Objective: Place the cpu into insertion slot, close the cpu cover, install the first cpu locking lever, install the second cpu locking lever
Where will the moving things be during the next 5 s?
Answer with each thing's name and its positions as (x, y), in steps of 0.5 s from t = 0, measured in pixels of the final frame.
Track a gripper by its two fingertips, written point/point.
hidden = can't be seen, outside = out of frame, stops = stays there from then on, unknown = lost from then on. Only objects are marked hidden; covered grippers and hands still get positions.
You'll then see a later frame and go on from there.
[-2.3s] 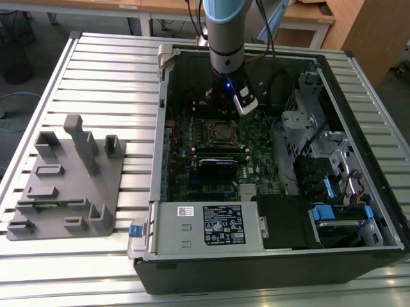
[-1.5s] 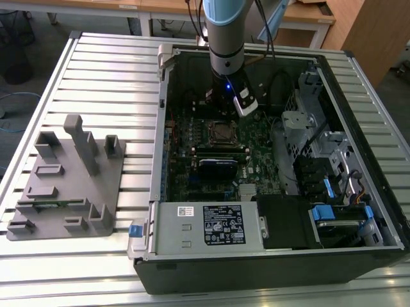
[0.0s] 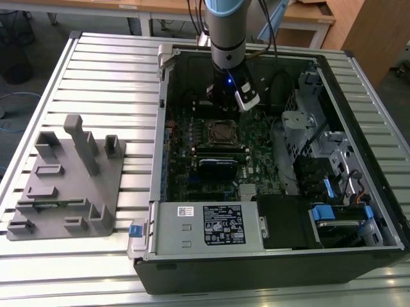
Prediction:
black robot gripper: (222, 117)/(225, 117) (221, 117)/(224, 118) (220, 118)/(223, 118) (219, 118)/(222, 118) (218, 118)/(222, 119) (217, 119)/(221, 119) (217, 119)/(220, 120) (217, 120)/(220, 120) (215, 122)/(219, 122) stops

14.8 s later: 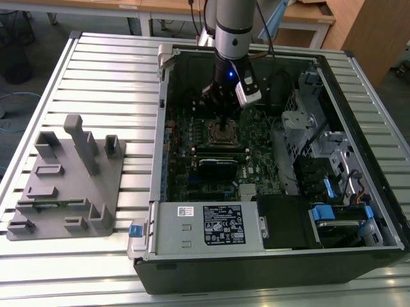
black robot gripper: (220, 130)/(224, 131) (221, 130)/(224, 130) (222, 129)/(225, 130) (223, 129)/(226, 129) (224, 128)/(227, 129) (224, 128)/(227, 128) (224, 127)/(227, 128) (224, 127)/(227, 127) (224, 126)/(227, 126) stops

